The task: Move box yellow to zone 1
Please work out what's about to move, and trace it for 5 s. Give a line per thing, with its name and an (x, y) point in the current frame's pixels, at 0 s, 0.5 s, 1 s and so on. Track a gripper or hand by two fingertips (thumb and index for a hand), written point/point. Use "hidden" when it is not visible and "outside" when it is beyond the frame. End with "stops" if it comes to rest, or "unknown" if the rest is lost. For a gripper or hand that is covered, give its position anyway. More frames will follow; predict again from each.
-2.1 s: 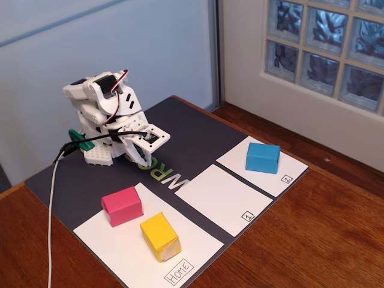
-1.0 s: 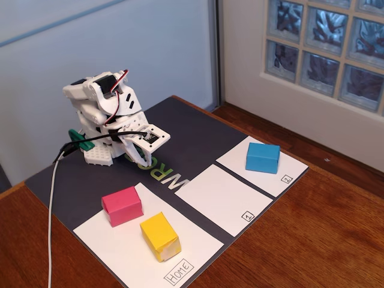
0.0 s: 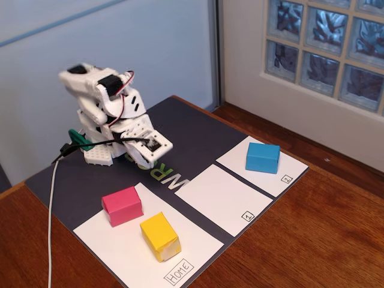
yellow box: (161, 237) (161, 237) (161, 237) (161, 237) (161, 237) (161, 237) (167, 230) (183, 199) (198, 168) (211, 151) (210, 164)
gripper: (153, 168)/(153, 168) (166, 159)/(166, 159) (159, 194)/(159, 194) (162, 203)/(121, 229) (171, 213)/(136, 237) (171, 226)/(137, 248) (171, 229)/(155, 240) (165, 194)/(149, 205) (197, 148)/(185, 159) (208, 145)/(198, 156) (209, 157)/(200, 168)

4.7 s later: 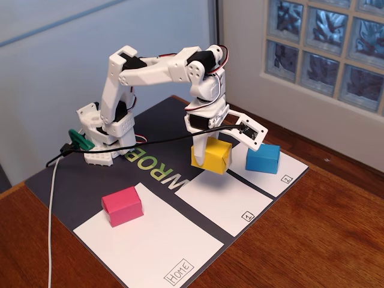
yellow box: (212, 155) (209, 170) (217, 183) (216, 187) stops
gripper: (209, 150)/(200, 161) (212, 163)/(203, 175) (218, 176)/(210, 188) (218, 182)/(210, 194) (217, 182)/(207, 198) (220, 175)/(203, 200) (211, 139)/(197, 157) (164, 137)/(163, 137) (149, 138)/(149, 138) (150, 143)/(150, 143) (151, 161)/(151, 161)

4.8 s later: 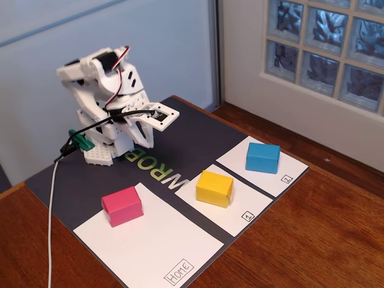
human hand: outside outside outside outside outside outside outside (24, 120)/(36, 123) (53, 119)/(73, 110) (56, 121)/(77, 110) (44, 125)/(62, 121)
gripper: (153, 150)/(153, 150) (151, 171)/(151, 171) (148, 174)/(148, 174) stops

